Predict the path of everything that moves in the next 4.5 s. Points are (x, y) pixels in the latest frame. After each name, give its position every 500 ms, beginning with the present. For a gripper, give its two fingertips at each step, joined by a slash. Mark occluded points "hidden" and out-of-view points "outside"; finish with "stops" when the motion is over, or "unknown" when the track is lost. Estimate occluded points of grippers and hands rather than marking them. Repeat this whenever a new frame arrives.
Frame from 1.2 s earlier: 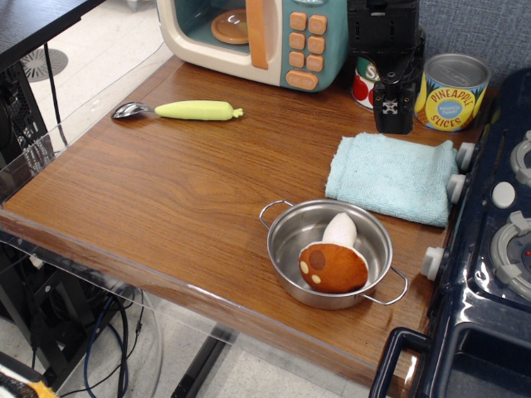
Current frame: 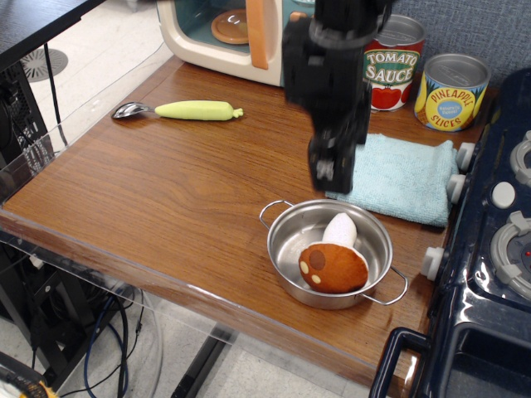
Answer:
plush mushroom with brown cap: (334, 258) (334, 258) (333, 260) (330, 251) (319, 207) (301, 144) (300, 114) (298, 122) stops
black robot gripper: (330, 192)/(344, 163) (313, 265)/(329, 231) (313, 284)/(329, 248) (313, 267)/(321, 250) (300, 221)/(308, 206) (287, 154)/(294, 141) (291, 123)/(297, 111) (289, 132)/(295, 119) (285, 130)/(293, 115) (279, 112)/(289, 92)

